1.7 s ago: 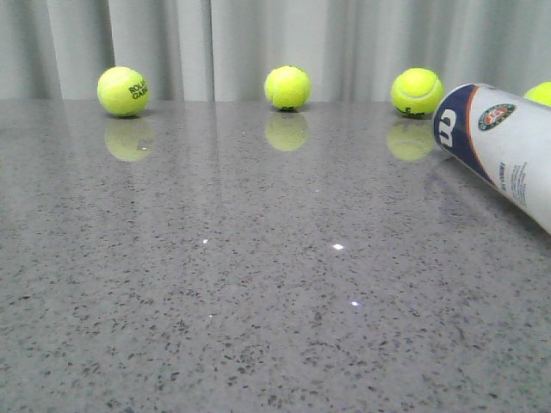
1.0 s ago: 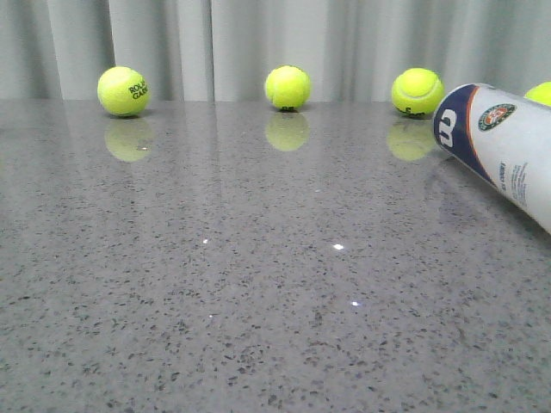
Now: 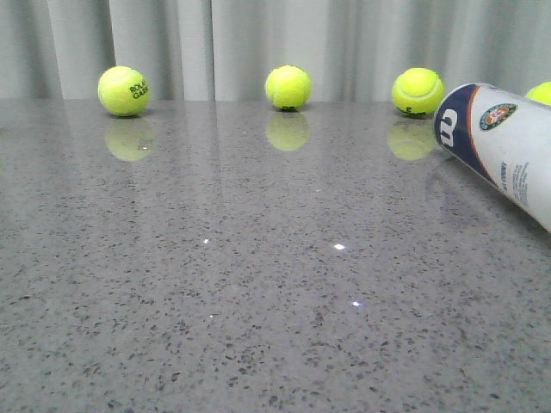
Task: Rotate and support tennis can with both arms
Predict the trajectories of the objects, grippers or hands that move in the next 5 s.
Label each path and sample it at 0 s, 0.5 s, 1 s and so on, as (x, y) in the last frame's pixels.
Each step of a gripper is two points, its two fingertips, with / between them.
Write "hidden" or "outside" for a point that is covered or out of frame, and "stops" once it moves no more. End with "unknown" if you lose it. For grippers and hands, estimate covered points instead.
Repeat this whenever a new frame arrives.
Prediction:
white and blue tennis can: (515, 150) (515, 150) (513, 144) (508, 131) (504, 118) (463, 100) (388, 90) (387, 131) (379, 140) (373, 148) (371, 146)
robot's right gripper: outside outside outside (517, 97)/outside (500, 142)/outside (428, 56)/(468, 62) (383, 112)/(377, 90) (384, 149)/(374, 126) (384, 151)/(372, 122) (384, 144)/(372, 114) (420, 36)/(406, 9)

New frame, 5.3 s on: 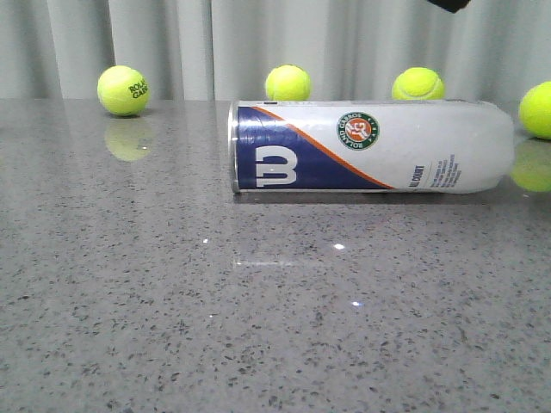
white and blue tennis can: (371, 146) (371, 147) (371, 147) (370, 147) (369, 146) (370, 146) (370, 146) (370, 146) (370, 145) (371, 144) (378, 131)
robot's left gripper: outside outside outside outside outside outside outside outside (145, 135)/(174, 81) (295, 148)/(324, 91) (325, 123)/(336, 96)

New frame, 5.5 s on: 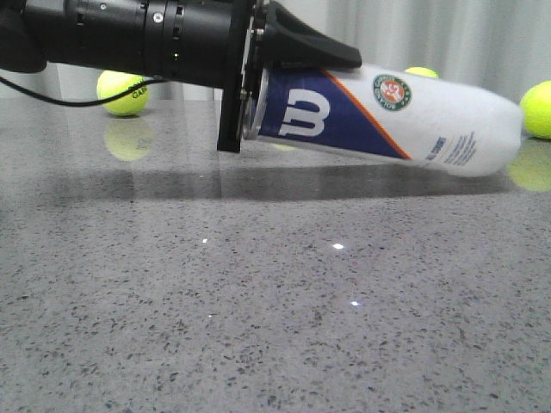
white and blue tennis can: (384, 118) (402, 4) (289, 22) (223, 63) (234, 77) (250, 88) (288, 89) (318, 93) (330, 95) stops
robot's left gripper: (339, 84)/(342, 76) outside outside outside outside outside outside outside outside outside outside

